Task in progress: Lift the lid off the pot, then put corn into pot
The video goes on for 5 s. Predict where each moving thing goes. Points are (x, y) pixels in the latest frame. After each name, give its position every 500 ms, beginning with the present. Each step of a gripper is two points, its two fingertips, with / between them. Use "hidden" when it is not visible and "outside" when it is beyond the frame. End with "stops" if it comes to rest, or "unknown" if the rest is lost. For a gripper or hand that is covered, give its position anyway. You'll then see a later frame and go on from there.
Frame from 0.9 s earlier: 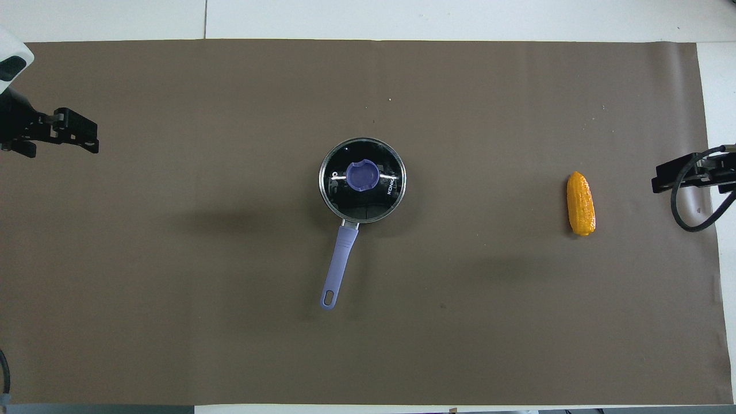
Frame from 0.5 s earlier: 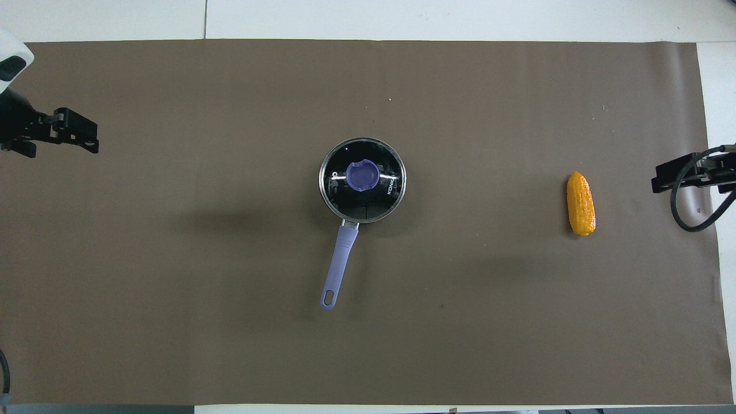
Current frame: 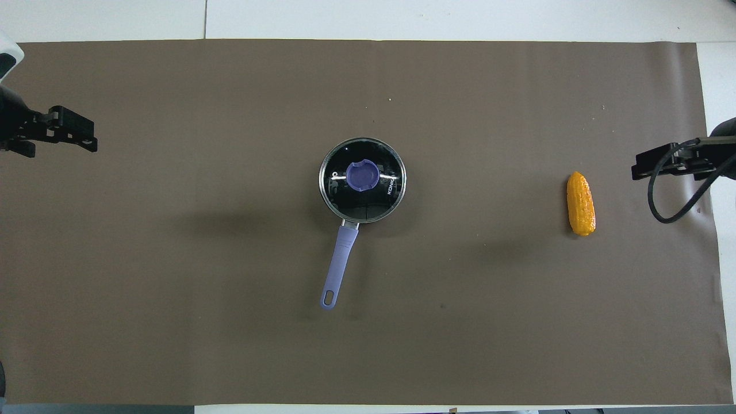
glass lid with purple knob: (362, 179) (362, 179) (362, 179) (362, 179) (362, 179) (362, 179) (362, 179) (362, 179) (336, 166) (175, 159) (122, 179)
yellow corn cob: (581, 204) (581, 204) (581, 204) (581, 204) (583, 203) (590, 190) (591, 178) (588, 171) (556, 167) (455, 160) hidden
robot's left gripper: (90, 145)/(31, 151) (106, 142)/(48, 148) (339, 152)/(288, 165) (401, 186)/(356, 193) (386, 176)/(339, 183) (387, 172)/(342, 180) (382, 167)/(342, 176) (376, 167)/(345, 175) (366, 155)/(333, 166) (173, 134)/(133, 141) (120, 174)/(89, 176)
robot's right gripper: (696, 173)/(638, 173) (622, 183)/(577, 182) (603, 206)/(562, 205) (595, 209)/(567, 210) (593, 208)/(576, 208) (600, 187)/(581, 189) (603, 178)/(582, 180) (600, 178)/(579, 180) (564, 174)/(543, 175) (474, 168)/(454, 167) (381, 176)/(362, 175)

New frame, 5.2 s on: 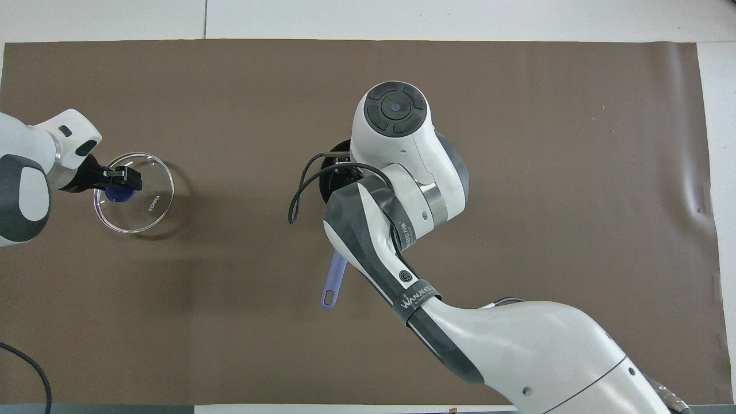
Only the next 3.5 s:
robot's left gripper: (136, 184)/(106, 185) (143, 191)/(114, 192) (144, 191)/(115, 192) (141, 186)/(99, 188) (93, 161)/(41, 166) (89, 194)/(31, 197) (83, 196)/(22, 199) (90, 196)/(29, 197)
robot's right gripper: (380, 178)/(361, 177) (384, 183)/(361, 181) (458, 153)/(410, 148) (685, 156)/(620, 153) (686, 183)/(626, 183) (704, 190)/(642, 189) (718, 191)/(657, 188) (716, 190)/(655, 188)

